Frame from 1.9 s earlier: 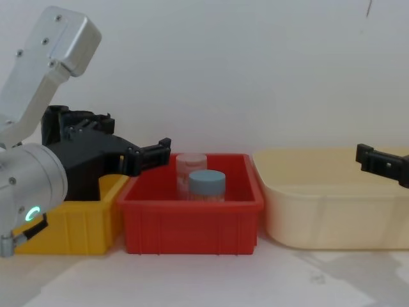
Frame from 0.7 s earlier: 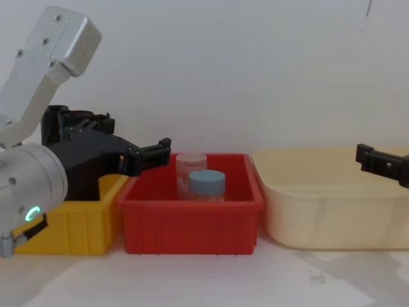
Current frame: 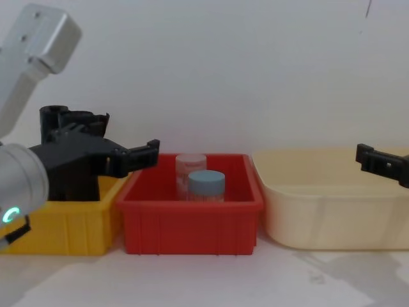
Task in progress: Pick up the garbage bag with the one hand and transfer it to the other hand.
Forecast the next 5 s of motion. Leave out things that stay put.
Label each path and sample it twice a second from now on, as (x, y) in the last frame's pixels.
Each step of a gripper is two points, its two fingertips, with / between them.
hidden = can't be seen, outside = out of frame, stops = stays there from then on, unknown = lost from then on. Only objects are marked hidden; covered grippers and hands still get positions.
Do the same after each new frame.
black garbage bag roll: (81, 169) (81, 169) (81, 169) (81, 169) (81, 169) (82, 167) (85, 161) (87, 156) (95, 123) (122, 78) (180, 63)
robot's left gripper: (106, 127)/(159, 146) (63, 130)/(117, 143) (42, 132)/(93, 140) (52, 127)/(102, 135) (65, 123)/(113, 137) (77, 123)/(118, 137) (88, 125)/(113, 135) (90, 122)/(114, 131) (94, 78)/(119, 87) (120, 31)/(143, 36) (185, 18)/(207, 22)
robot's right gripper: (359, 149)/outside (359, 149)/outside (359, 149)/outside (359, 149)/outside (359, 149)/outside (359, 149)/outside (359, 149)/outside (359, 149)/outside (359, 149)/outside (359, 149)/outside (355, 129)/outside

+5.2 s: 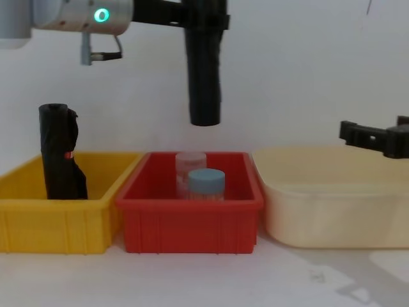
black garbage bag roll: (204, 57) (243, 52) (278, 55) (284, 66) (289, 77) (287, 79) (291, 79) (294, 80) (294, 80) (298, 81) (309, 91)
robot's left gripper: (210, 16)/(232, 20) (251, 10)/(273, 14) (285, 8)/(309, 10) (302, 18)/(326, 21) (301, 35)/(324, 41) (302, 38)/(325, 44) (307, 38)/(331, 40) (311, 41)/(335, 41) (312, 42)/(336, 41) (303, 42)/(343, 40) (263, 39)/(307, 31)
robot's right gripper: (342, 127)/(397, 119) (303, 121)/(354, 113) (286, 117)/(336, 111) (280, 119)/(328, 115) (268, 106)/(315, 108) (249, 105)/(295, 110) (240, 105)/(287, 109) (245, 104)/(282, 106) (252, 104)/(276, 105) (256, 105)/(280, 105) (271, 106)/(294, 107)

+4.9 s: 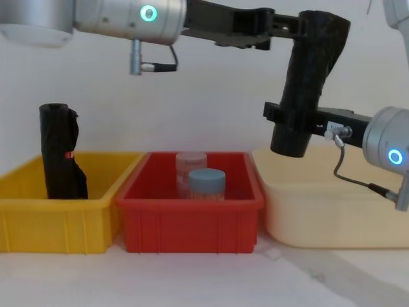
black garbage bag roll: (308, 82) (313, 124) (319, 158) (333, 171) (359, 207) stops
robot's left gripper: (272, 40)/(316, 33) (222, 50)/(264, 39) (173, 80)/(214, 69) (157, 89)/(198, 80) (152, 92)/(193, 83) (151, 93)/(192, 83) (121, 77)/(164, 69) (104, 67)/(147, 59) (99, 64)/(142, 56) stops
robot's right gripper: (267, 106)/(291, 106) (281, 114)/(305, 114) (291, 128)/(325, 128) (307, 104)/(354, 106) (338, 54)/(388, 52) (320, 61)/(369, 58) (258, 111)/(306, 106) (209, 124)/(258, 117) (173, 108)/(223, 100) (149, 126)/(199, 116) (144, 150)/(192, 134)

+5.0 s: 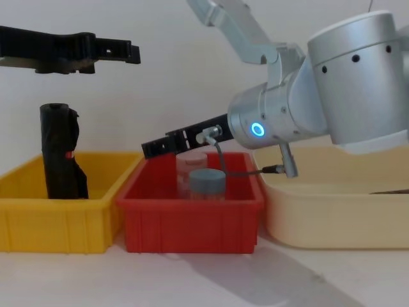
blue-lidded toothpick jar: (206, 199) (206, 199) (206, 199) (208, 198) (212, 187) (233, 146) (269, 118) (292, 142) (315, 167) (328, 182) (328, 182)
robot's right gripper: (144, 150)/(192, 134) (160, 168)/(204, 147) (175, 181)/(217, 158) (187, 187)/(224, 168) (191, 179)/(220, 170) (209, 121)/(240, 118) (275, 68)/(307, 69) (347, 61)/(395, 64) (346, 63)/(398, 64) (308, 74)/(359, 71) (244, 101)/(295, 91)

